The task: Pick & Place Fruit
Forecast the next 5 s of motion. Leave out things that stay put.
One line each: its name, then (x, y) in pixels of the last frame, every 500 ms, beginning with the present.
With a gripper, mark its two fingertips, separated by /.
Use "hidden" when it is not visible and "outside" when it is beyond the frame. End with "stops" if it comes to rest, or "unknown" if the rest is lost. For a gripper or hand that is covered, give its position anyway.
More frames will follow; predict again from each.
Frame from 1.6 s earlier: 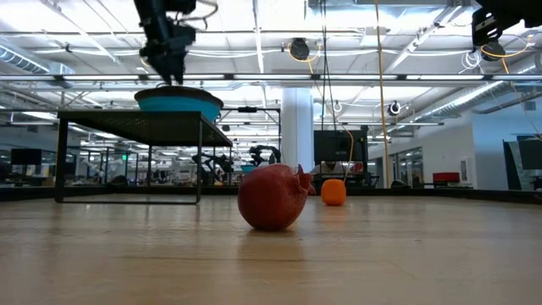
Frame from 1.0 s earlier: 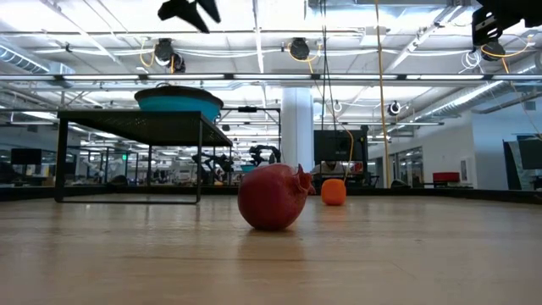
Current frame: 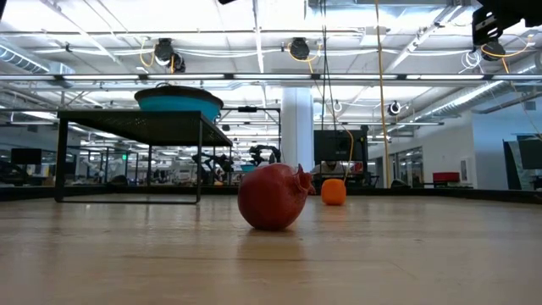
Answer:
red pomegranate: (273, 197) (273, 197) (273, 197) (273, 197) (273, 197) (273, 197) (285, 195) (299, 176) (321, 148) hidden hidden
robot's left gripper: outside (298, 33)/(294, 21) (289, 100)/(268, 88) (295, 157)/(257, 163) (290, 191)/(252, 206) (286, 212)/(246, 231) (283, 213)/(263, 224) (286, 208)/(267, 221) (352, 113)/(351, 111) (380, 12)/outside outside

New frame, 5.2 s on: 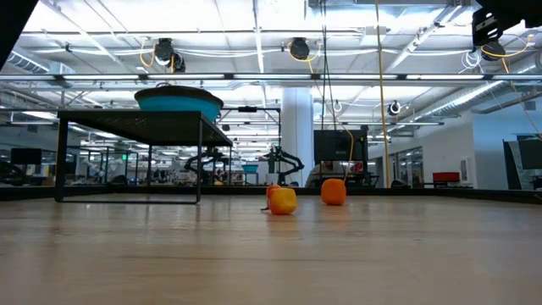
red pomegranate: hidden hidden hidden hidden hidden hidden (246, 23) (232, 42) (206, 66) hidden hidden
robot's left gripper: outside outside outside outside outside outside (247, 23)/(252, 12) (226, 53)/(233, 50) (198, 76)/(208, 75) (183, 92)/(195, 92) (173, 106)/(185, 107)

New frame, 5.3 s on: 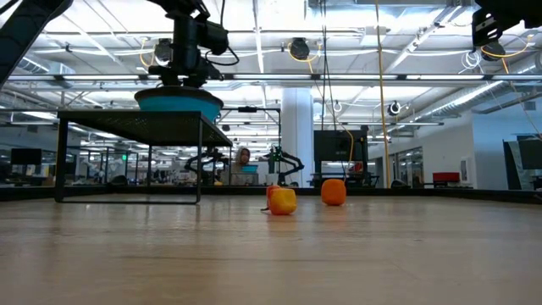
robot's left gripper: (173, 106)/(184, 107) (170, 107)/(181, 108) (168, 105)/(183, 106) (185, 38)/(193, 35) outside outside outside outside outside (133, 0)/outside (127, 15)/(127, 14)
robot's right gripper: outside/(478, 0) outside outside outside outside outside (476, 3)/(475, 3) (428, 26)/(428, 26) (362, 30)/(361, 31) (318, 71)/(317, 72) (317, 117)/(313, 123)

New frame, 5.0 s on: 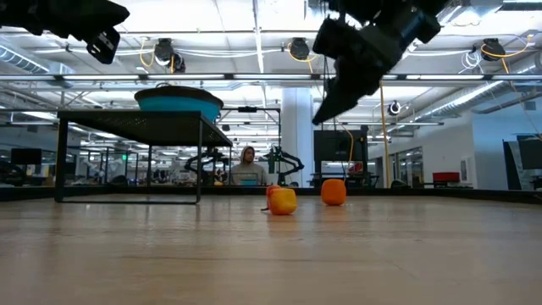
orange fruit: (334, 192) (334, 192) (334, 192) (333, 192) (333, 192) (331, 181) (294, 80) (264, 1) hidden hidden hidden
robot's left gripper: (127, 15)/(127, 14) (129, 17)/(127, 15) (132, 20)/(130, 18) (134, 23)/(132, 21) (133, 24)/(132, 23) (132, 28)/(132, 27) (132, 28)/(131, 27) (132, 30)/(130, 27) (140, 32)/(139, 30) (141, 28)/(140, 25) outside
robot's right gripper: (317, 117)/(313, 123) (333, 157)/(322, 157) (342, 197)/(330, 193) (336, 206)/(326, 201) (336, 205)/(327, 202) (331, 192)/(327, 194) (288, 73)/(287, 95) outside/(251, 4) outside outside outside

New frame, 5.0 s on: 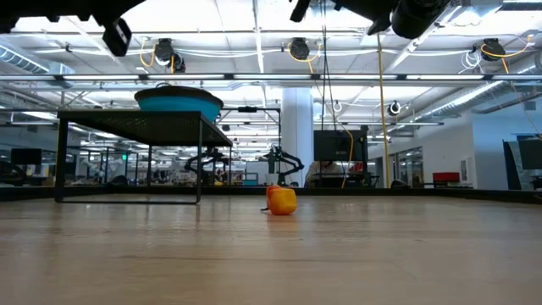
robot's left gripper: outside outside outside outside outside (245, 8)/outside outside outside outside stops

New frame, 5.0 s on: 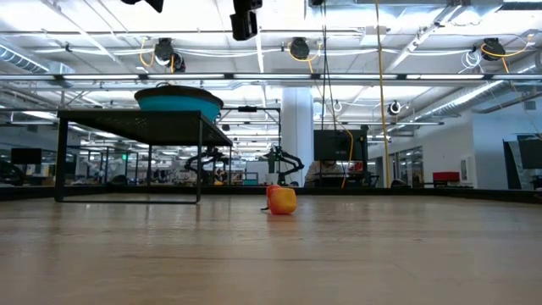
orange fruit: hidden hidden hidden hidden hidden hidden hidden (223, 17) (212, 37) (206, 39) (200, 40)
robot's left gripper: outside outside outside outside outside outside outside (233, 25)/(239, 12) (219, 43)/(226, 38) (216, 46)/(223, 42) (209, 49)/(216, 45)
robot's right gripper: outside outside outside outside (382, 10)/(372, 25) (420, 7)/(420, 8) outside (483, 12)/(483, 12) (450, 56)/(450, 56) stops

